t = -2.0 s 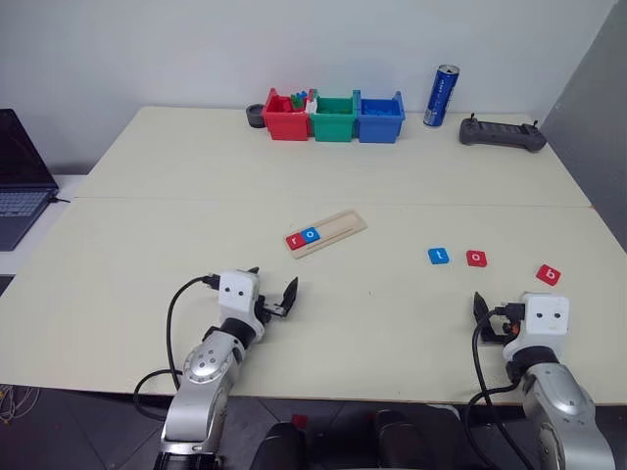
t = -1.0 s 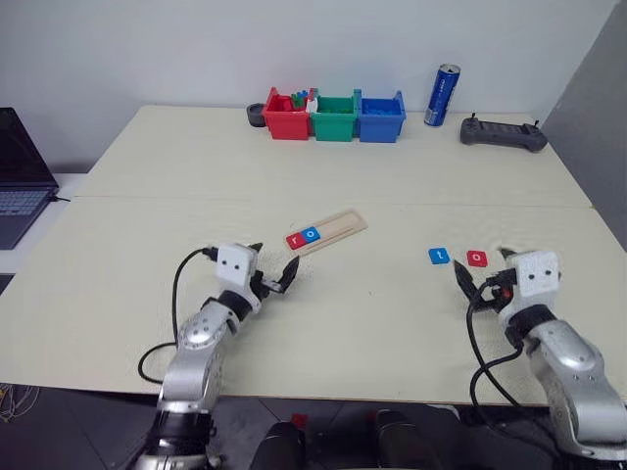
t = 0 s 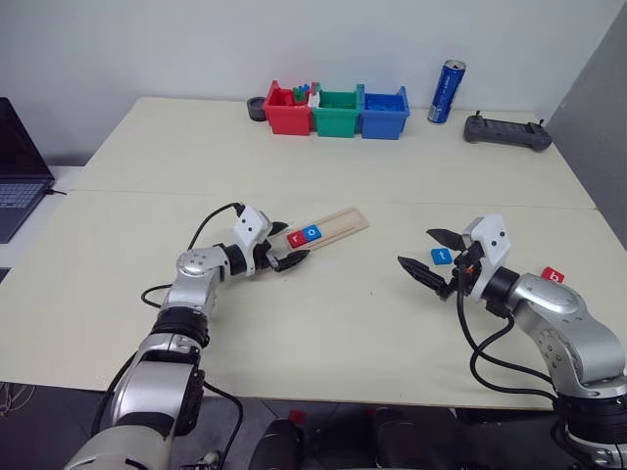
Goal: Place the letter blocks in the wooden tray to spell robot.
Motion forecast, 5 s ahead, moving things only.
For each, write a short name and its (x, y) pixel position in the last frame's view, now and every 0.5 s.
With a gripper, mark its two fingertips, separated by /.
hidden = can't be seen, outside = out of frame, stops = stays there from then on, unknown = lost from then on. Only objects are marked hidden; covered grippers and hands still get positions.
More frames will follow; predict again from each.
wooden tray: (327, 231) (327, 231) (326, 231) (338, 251) (349, 271) (359, 296) (367, 290) (395, 286) stops
red letter r block: (296, 239) (296, 239) (295, 239) (304, 256) (314, 272) (321, 294) (329, 287) (356, 280) stops
blue letter o block: (312, 233) (312, 233) (311, 233) (322, 251) (333, 269) (342, 293) (350, 286) (378, 281) stops
left gripper: (289, 225)/(310, 251) (291, 223)/(311, 249) (293, 221)/(312, 249) (303, 239)/(317, 270) (314, 258)/(322, 291) (322, 280)/(325, 316) (331, 272)/(332, 308) (360, 266)/(360, 301) (361, 269)/(361, 304) (360, 267)/(359, 303) (358, 261)/(358, 301)
right gripper: (398, 257)/(426, 231) (397, 253)/(426, 227) (397, 251)/(426, 225) (401, 275)/(426, 243) (405, 300)/(425, 260) (409, 323)/(423, 276) (409, 313)/(424, 268) (407, 315)/(422, 272) (409, 312)/(426, 269) (410, 309)/(427, 266) (422, 305)/(442, 267)

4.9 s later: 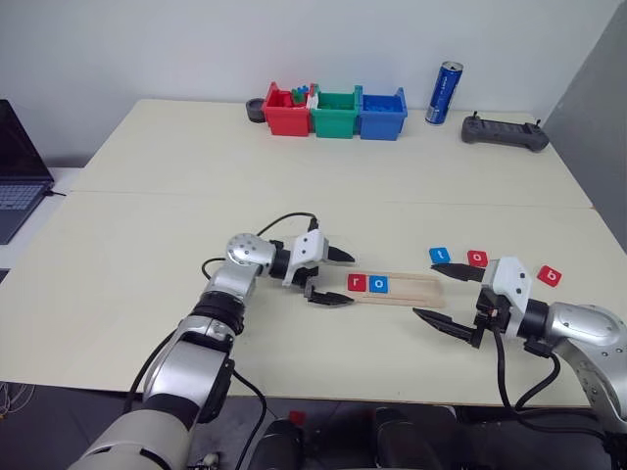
red letter b block: (550, 276) (550, 276) (550, 276) (550, 276) (551, 275) (541, 282) (516, 298) (491, 314) (483, 323) stops
left gripper: (356, 260)/(355, 300) (370, 263)/(373, 305) (384, 265)/(391, 310) (389, 261)/(398, 308) (388, 264)/(396, 311) (386, 267)/(393, 313) (382, 272)/(388, 319) (379, 276)/(383, 324) (381, 276)/(385, 324) (388, 274)/(393, 323) (391, 278)/(394, 327)
right gripper: (412, 308)/(430, 266) (461, 292)/(489, 270) (510, 276)/(548, 273) (527, 268)/(568, 277) (537, 268)/(564, 279) (531, 276)/(552, 284) (505, 294)/(528, 298) (479, 312)/(503, 311) (462, 320)/(502, 307) (465, 313)/(497, 287) (475, 334)/(482, 291)

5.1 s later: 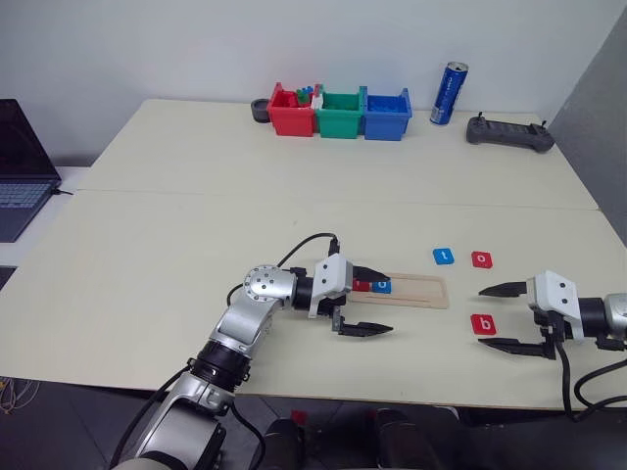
red letter b block: (483, 325) (483, 325) (482, 325) (439, 291) (409, 280) (406, 280) stops
left gripper: (391, 279)/(394, 328) (383, 279)/(387, 329) (384, 282)/(385, 331) (370, 275)/(371, 324) (344, 271)/(348, 316) (345, 268)/(350, 312) (346, 267)/(350, 312) (351, 267)/(355, 311) (348, 269)/(351, 315) stops
right gripper: (477, 340)/(478, 293) (483, 352)/(479, 307) (482, 338)/(480, 314) (440, 303)/(439, 281) (409, 291)/(409, 271) (406, 291)/(405, 270) (405, 299)/(403, 260) (410, 275)/(410, 249) (397, 265)/(397, 262) (393, 269)/(393, 266) (391, 269)/(391, 266)

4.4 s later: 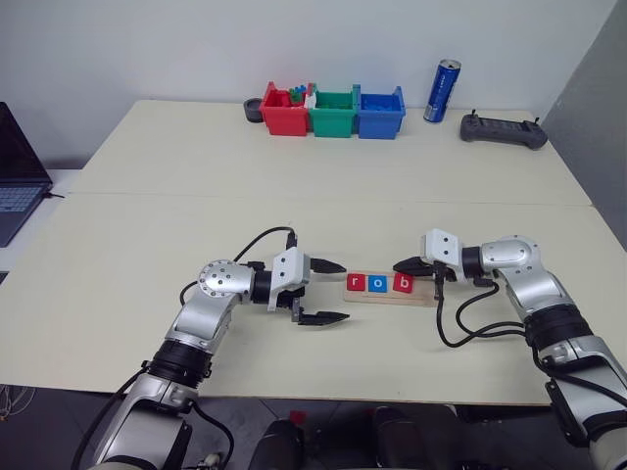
red letter o block: hidden hidden hidden hidden hidden (479, 258) (479, 258) (486, 269) (493, 280) (489, 305) (488, 307)
right gripper: (393, 269)/(393, 266) (391, 269)/(391, 266) (390, 269)/(390, 266) (389, 272)/(389, 269) (389, 268)/(389, 265) (445, 267)/(456, 250) (467, 252)/(499, 243) (475, 264)/(503, 258) (482, 277)/(507, 273) (477, 304)/(501, 301) (481, 311)/(499, 294)

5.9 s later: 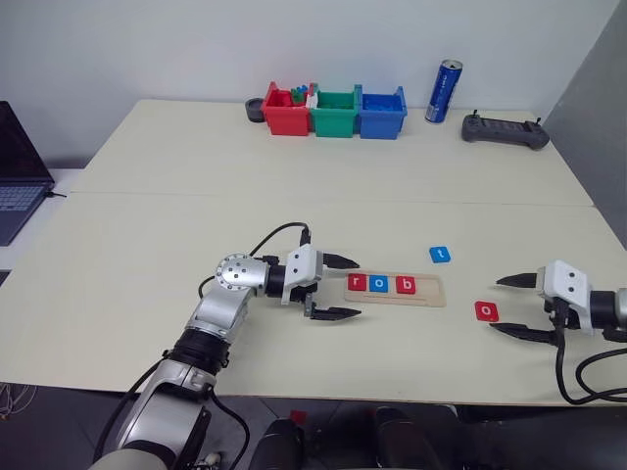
red letter o block: (487, 311) (485, 308) (454, 281) (439, 277) (431, 280) (425, 283) stops
right gripper: (489, 324)/(496, 282) (482, 320)/(484, 295) (451, 291)/(452, 270) (438, 285)/(439, 258) (432, 286)/(433, 252) (429, 276)/(430, 245) (419, 271)/(419, 264) (415, 273)/(415, 270) (432, 276)/(432, 273) (431, 284)/(431, 281) (432, 285)/(432, 282)

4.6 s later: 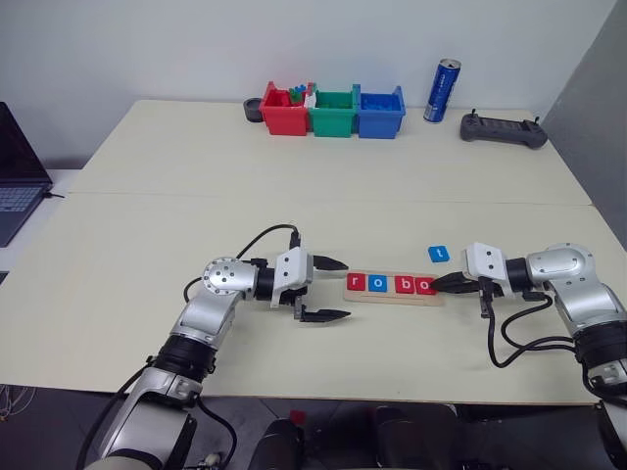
red letter o block: (425, 286) (425, 286) (424, 286) (415, 285) stops
blue letter t block: (439, 255) (439, 255) (439, 255) (439, 255) (439, 255) (439, 255) (439, 255) (439, 255) (444, 254) (471, 266) (479, 304)
right gripper: (429, 286)/(429, 283) (432, 285)/(432, 282) (432, 285)/(432, 282) (423, 284)/(423, 281) (424, 267)/(424, 264) (435, 254)/(446, 233) (422, 242)/(449, 221) (424, 250)/(452, 237) (433, 253)/(455, 247) (460, 264)/(481, 262) (468, 303)/(491, 300)

